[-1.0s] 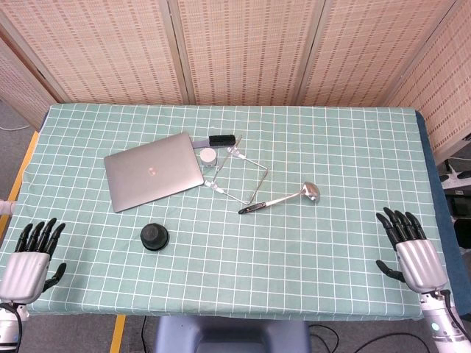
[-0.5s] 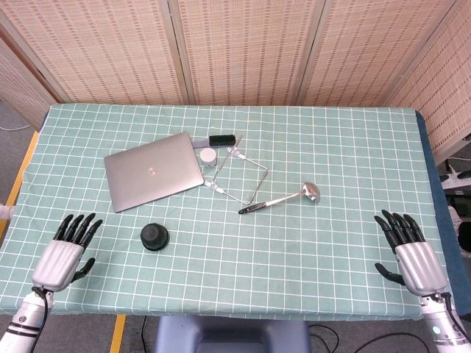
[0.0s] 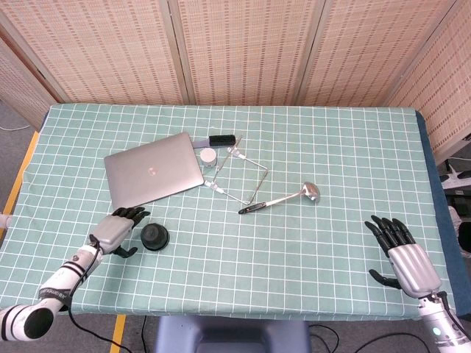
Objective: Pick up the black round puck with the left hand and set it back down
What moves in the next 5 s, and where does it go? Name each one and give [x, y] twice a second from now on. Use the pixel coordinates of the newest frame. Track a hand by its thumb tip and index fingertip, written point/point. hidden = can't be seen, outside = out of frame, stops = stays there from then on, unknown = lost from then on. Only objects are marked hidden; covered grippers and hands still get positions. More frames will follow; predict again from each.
black round dice cup cover: [154, 236] [154, 236] [152, 237] [149, 241] [146, 244] [141, 248] [145, 239] [142, 200] [135, 193] [100, 207] [83, 224]
black round dice tray: [155, 238] [155, 238] [154, 238] [151, 242] [147, 246] [143, 249] [146, 241] [137, 201] [128, 193] [99, 207] [85, 226]
left robot hand: [136, 249]/[149, 213] [155, 253]/[169, 221] [149, 254]/[163, 222] [144, 258]/[159, 227] [138, 261]/[154, 230] [132, 264]/[149, 233] [137, 256]/[152, 225] [140, 216]/[144, 184] [135, 208]/[136, 176] [102, 219]/[107, 191] [86, 235]/[92, 209]

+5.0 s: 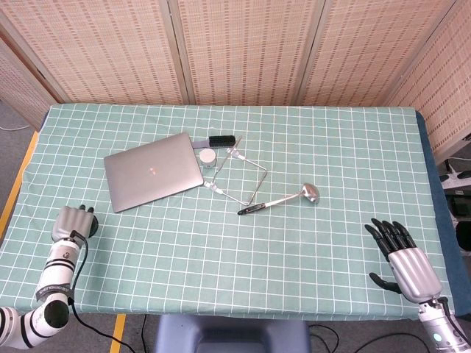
black round dice cup cover: [83, 224] [124, 243] [123, 240] [119, 240] [120, 240] [120, 240] [120, 240] [121, 239] [121, 234] [107, 225] [89, 229]
black round dice tray: [85, 226] [126, 244] [124, 241] [121, 242] [121, 240] [121, 240] [121, 240] [123, 240] [128, 237] stops
left robot hand: [86, 235]/[92, 209] [115, 261]/[130, 228] [114, 257]/[130, 225] [111, 259]/[128, 222] [111, 255]/[126, 219] [111, 253]/[127, 217] [110, 252]/[125, 219] [113, 251]/[125, 223] [114, 248]/[125, 219] [100, 238]/[108, 209] [82, 242]/[88, 213]

